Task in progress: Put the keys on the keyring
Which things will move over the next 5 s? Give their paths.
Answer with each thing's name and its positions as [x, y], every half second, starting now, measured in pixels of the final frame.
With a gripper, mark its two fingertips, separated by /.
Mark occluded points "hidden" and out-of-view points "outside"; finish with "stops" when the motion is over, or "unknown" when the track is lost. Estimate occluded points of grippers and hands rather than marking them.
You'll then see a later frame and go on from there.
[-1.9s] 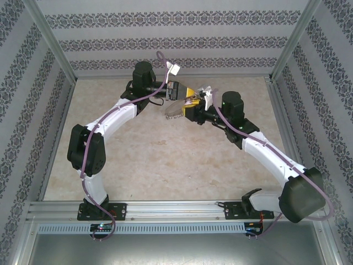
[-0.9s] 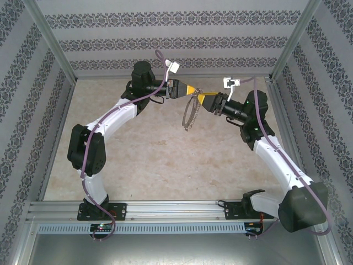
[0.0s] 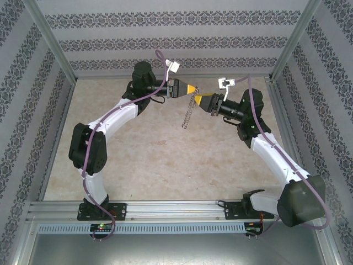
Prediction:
metal ring plate with keyrings: [190, 108] [191, 109] [191, 108] [186, 108] [183, 103] [182, 99] [187, 104] [192, 112] stops
key with purple tag: [194, 99] [194, 100] [194, 101] [191, 104] [188, 102] [186, 98] [193, 97] [200, 100] [197, 102] stops
robot's right gripper: [195, 98]/[197, 97] [200, 95]/[203, 94] [196, 98]/[196, 98] [192, 100]/[192, 100] [188, 98]/[188, 98] [188, 93]/[188, 93] [191, 93]/[193, 93] [209, 89]/[211, 89] [201, 91]/[203, 92] [196, 94]/[197, 94] [203, 92]/[206, 92]

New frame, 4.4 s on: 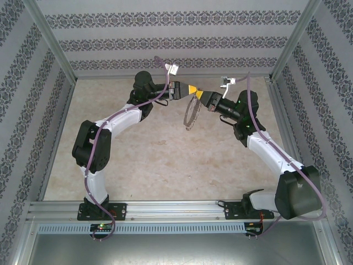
metal ring plate with keyrings: [192, 110] [193, 109] [193, 109] [193, 109] [192, 109] [191, 110] [190, 111] [190, 110] [187, 115] [188, 114] [190, 112]
robot's left gripper: [196, 89]/[196, 89] [196, 89]/[196, 89] [196, 89]/[196, 89] [196, 89]/[196, 89] [196, 89]/[196, 89] [193, 89]/[194, 90] [185, 83]/[184, 86] [186, 93]/[186, 95] [186, 95]/[185, 97] [186, 97]/[186, 97] [189, 95]/[189, 95]
robot's right gripper: [196, 93]/[197, 93] [199, 94]/[201, 94] [205, 90]/[206, 90] [198, 93]/[199, 94] [198, 91]/[198, 91] [198, 91]/[198, 91] [196, 90]/[196, 90] [191, 93]/[191, 93] [189, 94]/[189, 94] [188, 94]/[188, 94] [191, 94]/[191, 93]

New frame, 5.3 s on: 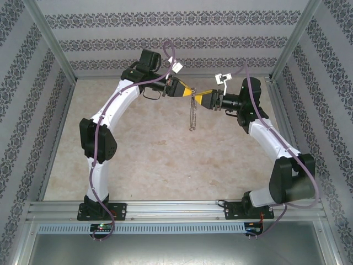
metal ring plate with keyrings: [193, 109] [188, 109] [192, 109] [189, 108] [187, 107] [188, 105] [185, 101] [186, 100] [189, 99] [189, 96] [189, 94]
key with purple tag: [194, 102] [195, 102] [193, 101] [191, 102] [191, 103] [193, 100] [188, 98] [190, 96] [193, 92] [193, 89] [191, 87]
robot's left gripper: [191, 93]/[191, 93] [192, 89]/[192, 89] [193, 90]/[193, 90] [193, 90]/[193, 90] [192, 90]/[192, 90] [193, 86]/[193, 86] [192, 82]/[192, 82] [193, 82]/[193, 82] [193, 78]/[193, 78] [191, 73]/[191, 73] [190, 72]/[190, 72]
robot's right gripper: [196, 97]/[197, 96] [196, 97]/[198, 95] [196, 94]/[197, 93] [192, 98]/[192, 98] [192, 99]/[192, 99] [195, 96]/[195, 96] [188, 93]/[188, 93] [190, 99]/[194, 97] [204, 87]/[207, 86] [201, 80]/[201, 81] [197, 81]/[197, 81]

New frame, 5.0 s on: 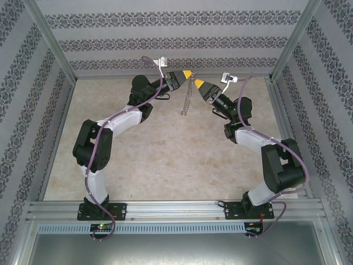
metal ring plate with keyrings: [189, 94] [188, 95] [190, 95] [188, 97] [194, 98] [196, 99] [189, 100] [186, 102] [188, 104] [189, 105] [185, 110]
key with purple tag: [191, 87] [193, 87] [192, 88] [191, 89] [192, 84] [199, 92] [195, 94] [192, 96] stops
robot's left gripper: [190, 72]/[190, 72] [190, 73]/[190, 73] [190, 73]/[190, 73] [187, 74]/[189, 74] [182, 68]/[184, 71] [185, 79]/[185, 81] [185, 77]/[186, 80] [186, 77]/[187, 79] [187, 84]/[187, 86] [189, 87]/[189, 89] [189, 89]/[189, 89]
robot's right gripper: [197, 81]/[197, 81] [197, 79]/[197, 79] [193, 77]/[193, 77] [193, 79]/[193, 79] [196, 79]/[196, 79] [197, 82]/[197, 82] [195, 83]/[195, 83] [191, 88]/[191, 88] stops

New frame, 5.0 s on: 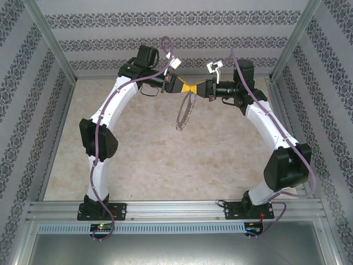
metal ring plate with keyrings: [185, 110] [193, 107] [191, 103] [189, 100] [192, 103] [193, 104] [190, 103] [188, 103] [182, 116] [175, 132] [169, 145]
key with purple tag: [193, 98] [192, 96] [195, 94] [196, 93] [196, 93] [195, 94] [194, 95] [194, 95] [190, 115] [185, 139] [181, 159]
robot's left gripper: [189, 89]/[189, 89] [191, 86]/[191, 86] [192, 84]/[192, 84] [193, 83]/[193, 83] [193, 84]/[193, 84] [194, 85]/[194, 85] [194, 84]/[194, 84] [193, 82]/[193, 82] [192, 79]/[192, 80] [191, 75]/[191, 75] [186, 83]/[188, 84]
robot's right gripper: [191, 88]/[191, 88] [195, 88]/[196, 86] [196, 90]/[196, 90] [201, 95]/[203, 94] [198, 89]/[200, 87] [196, 90]/[196, 90] [192, 95]/[192, 94] [197, 90]/[197, 90] [187, 92]/[187, 92] [192, 92]/[194, 92] [191, 118]/[195, 119]

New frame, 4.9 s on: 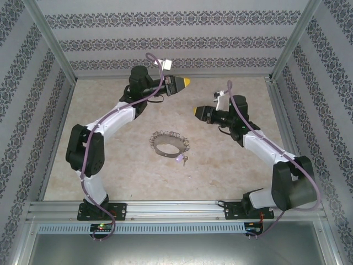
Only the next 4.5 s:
metal ring plate with keyrings: [169, 145] [169, 145] [166, 144] [168, 134] [172, 124] [172, 123] [172, 122] [173, 122] [173, 122] [176, 118]
key with purple tag: [181, 159] [181, 159] [181, 158] [177, 152] [172, 140] [172, 137] stops
robot's left gripper: [188, 80]/[189, 81] [175, 102]/[179, 103] [172, 110]/[177, 111] [172, 112]/[177, 113] [173, 125]/[179, 127] [165, 130]/[173, 129] [167, 129]/[174, 124] [162, 126]/[170, 120] [163, 134]/[170, 127] [170, 121]/[170, 121]
robot's right gripper: [193, 110]/[198, 111] [184, 145]/[190, 147] [181, 146]/[187, 148] [184, 138]/[185, 138] [185, 127]/[186, 127] [186, 124]/[186, 124] stops

